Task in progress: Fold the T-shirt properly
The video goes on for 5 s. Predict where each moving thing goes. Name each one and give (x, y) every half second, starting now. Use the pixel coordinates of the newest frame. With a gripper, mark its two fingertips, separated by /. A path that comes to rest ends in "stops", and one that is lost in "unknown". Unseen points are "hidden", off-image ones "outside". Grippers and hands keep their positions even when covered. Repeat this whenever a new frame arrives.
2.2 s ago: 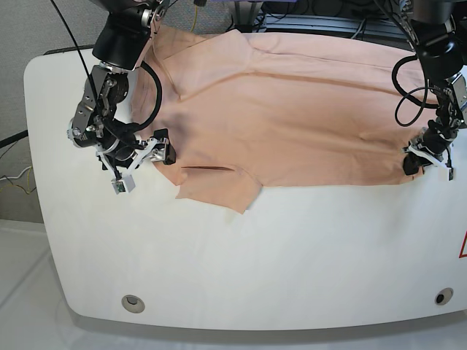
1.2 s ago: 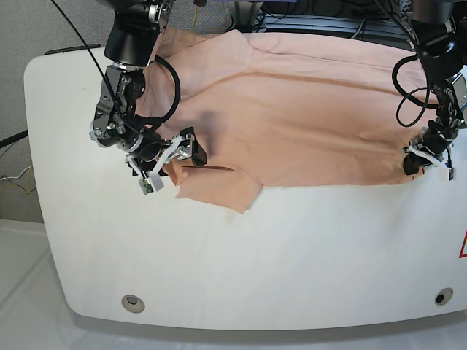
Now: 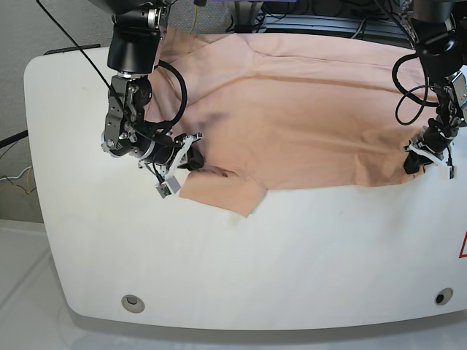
peach T-shirt: (282, 113) (279, 116) (277, 118) (275, 124) (276, 133) (275, 140) (273, 141) (271, 138) (270, 135) (269, 128) (265, 121)
robot's left gripper: (412, 168)/(411, 169) (409, 172)/(408, 172) (405, 176)/(404, 176) (403, 188)/(402, 188) (401, 198)/(400, 198) (399, 207)/(398, 207) (405, 211)/(404, 211) (404, 205)/(403, 205) (407, 190)/(405, 189) (414, 179)/(413, 179) (416, 170)/(414, 170)
robot's right gripper: (198, 163)/(196, 164) (193, 169)/(192, 169) (189, 171)/(187, 171) (184, 174)/(183, 175) (185, 185)/(183, 185) (183, 195)/(181, 195) (174, 204)/(173, 204) (167, 202)/(165, 202) (161, 190)/(160, 191) (164, 171)/(162, 172) (158, 156)/(156, 157)

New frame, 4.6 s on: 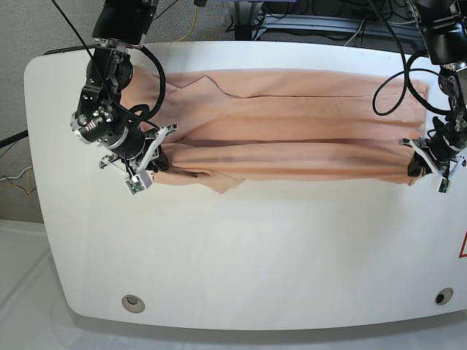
peach T-shirt: (269, 126) (264, 120) (256, 113) (251, 105) (251, 101) (252, 103) (250, 105) (247, 105) stops
robot's left gripper: (414, 176)/(413, 176) (415, 169)/(414, 168) (408, 155)/(406, 154) (405, 145)/(403, 144) (405, 139)/(403, 138) (405, 139)/(403, 139) (418, 146)/(394, 136) (417, 148)/(395, 138) (428, 165)/(405, 156) (434, 173)/(411, 164) (440, 172)/(417, 164)
robot's right gripper: (163, 168)/(162, 168) (156, 152)/(154, 153) (152, 135)/(150, 136) (151, 123)/(150, 123) (153, 112)/(151, 113) (154, 118)/(153, 119) (156, 120)/(148, 122) (163, 126)/(130, 136) (161, 140)/(128, 150) (167, 159)/(135, 166) (171, 163)/(141, 167)

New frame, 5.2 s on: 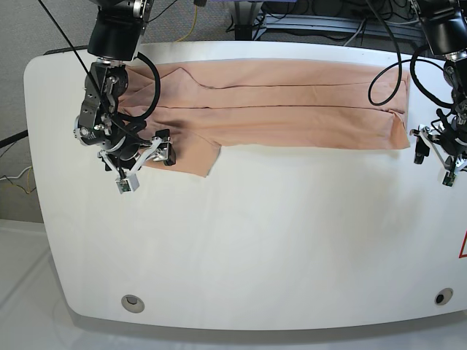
peach T-shirt: (246, 106) (246, 106) (246, 106) (246, 106) (246, 107) (247, 106) (248, 104) (246, 102) (242, 100) stops
robot's left gripper: (441, 172)/(418, 164) (440, 172)/(417, 164) (440, 172)/(417, 164) (440, 172)/(417, 164) (439, 172)/(416, 163) (438, 172)/(415, 163) (434, 172)/(411, 162) stops
robot's right gripper: (171, 163)/(141, 167) (174, 160)/(147, 163) (170, 159)/(168, 159) (168, 158)/(167, 158) (163, 165)/(162, 165) (162, 152)/(160, 153) (161, 134)/(159, 134) (156, 119)/(154, 120) (147, 109)/(145, 109) (149, 103)/(146, 104) (164, 108)/(127, 121)

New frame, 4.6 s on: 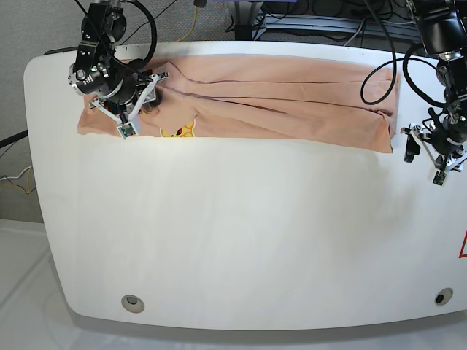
peach T-shirt: (239, 98) (239, 98) (239, 98) (239, 98) (242, 100) (253, 109) (263, 112) (258, 113) (241, 120) (231, 123) (231, 123)
robot's left gripper: (431, 171)/(408, 162) (431, 171)/(408, 162) (431, 167)/(408, 158) (430, 159)/(407, 149) (433, 139)/(410, 128) (452, 151)/(428, 141) (459, 143)/(435, 135) (452, 135)/(428, 127) (451, 133)/(427, 124) (447, 130)/(423, 122) (447, 138)/(423, 132)
robot's right gripper: (153, 103)/(142, 106) (163, 110)/(129, 122) (167, 117)/(163, 119) (164, 118)/(163, 118) (162, 115)/(161, 115) (188, 127)/(187, 127) (195, 130)/(194, 130) (187, 134)/(186, 134) (163, 138)/(162, 139) (151, 137)/(151, 137) (152, 136)/(151, 137)

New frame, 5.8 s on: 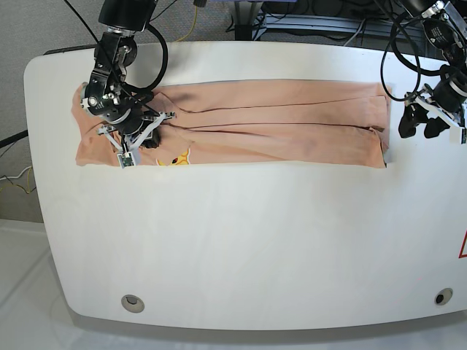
peach T-shirt: (231, 123) (231, 123) (231, 123) (231, 123) (231, 124) (228, 126) (224, 129) (221, 132) (205, 130) (190, 130) (183, 130)
robot's left gripper: (427, 138)/(406, 137) (416, 129)/(399, 133) (407, 130)/(391, 133) (391, 135)/(375, 137) (373, 137)/(356, 139) (365, 130)/(364, 131) (366, 133)/(364, 133) (345, 160)/(344, 159) (302, 154)/(300, 153) (250, 159)/(248, 158) (232, 148)/(227, 146)

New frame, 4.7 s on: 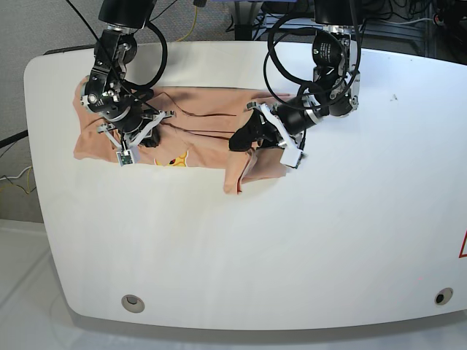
peach T-shirt: (184, 130) (183, 129) (182, 129) (181, 127) (179, 126) (173, 122) stops
robot's left gripper: (238, 151)/(236, 150) (236, 145)/(225, 140) (237, 147)/(223, 140) (245, 163)/(229, 152) (256, 169)/(239, 155) (270, 157)/(254, 144) (259, 146)/(243, 134) (236, 126)/(236, 126) (242, 130)/(241, 129) stops
robot's right gripper: (153, 135)/(152, 135) (152, 135)/(152, 135) (152, 135)/(152, 135) (152, 135)/(152, 135) (150, 134)/(149, 134) (141, 132)/(140, 132) (145, 131)/(145, 131) (146, 131)/(145, 131) (146, 131)/(145, 131) (137, 145)/(136, 145) (130, 141)/(105, 141)

